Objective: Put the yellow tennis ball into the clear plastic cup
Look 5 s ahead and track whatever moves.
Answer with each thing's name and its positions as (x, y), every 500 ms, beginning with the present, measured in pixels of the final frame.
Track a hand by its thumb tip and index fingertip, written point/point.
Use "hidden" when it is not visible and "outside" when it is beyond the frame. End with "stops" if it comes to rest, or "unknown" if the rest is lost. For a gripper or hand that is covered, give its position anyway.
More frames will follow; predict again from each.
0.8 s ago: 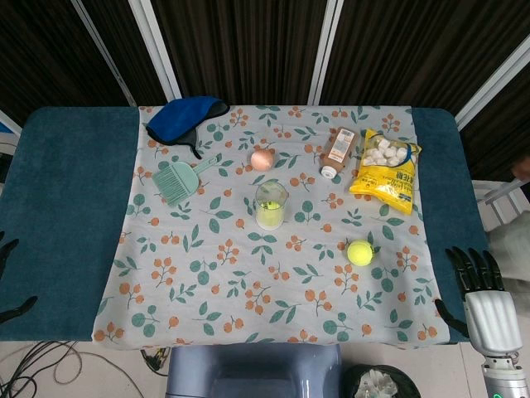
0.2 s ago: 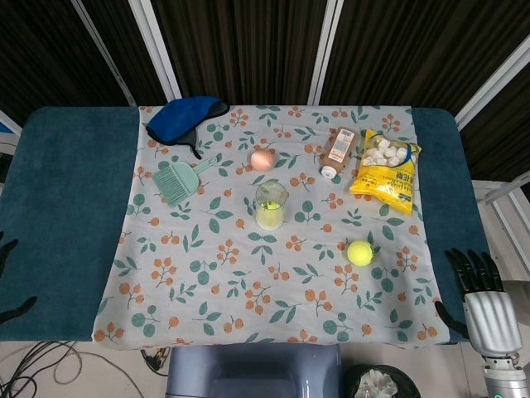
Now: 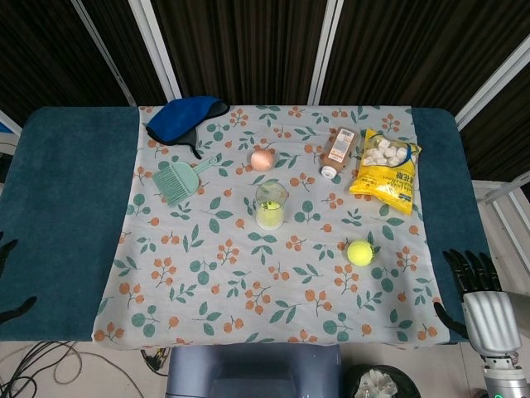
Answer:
yellow tennis ball: (359, 253) (359, 253) (359, 253) (359, 253) (359, 253) (359, 252) (357, 237) (332, 192) (288, 185) (270, 187) (273, 190)
left robot hand: (36, 298)/(17, 240) (38, 298)/(21, 241) (39, 298)/(22, 241) (37, 297)/(19, 240) (36, 297)/(17, 240) (35, 297)/(16, 240) (32, 297)/(12, 240) (30, 296)/(8, 239) (27, 295)/(4, 238) stops
right robot hand: (436, 303)/(444, 252) (417, 296)/(420, 243) (392, 284)/(388, 233) (368, 274)/(360, 227) (359, 271)/(350, 234) (352, 264)/(348, 239) (348, 250)/(345, 226) (323, 206)/(320, 180) (279, 199)/(276, 173) (263, 201)/(258, 170) (269, 201)/(261, 162)

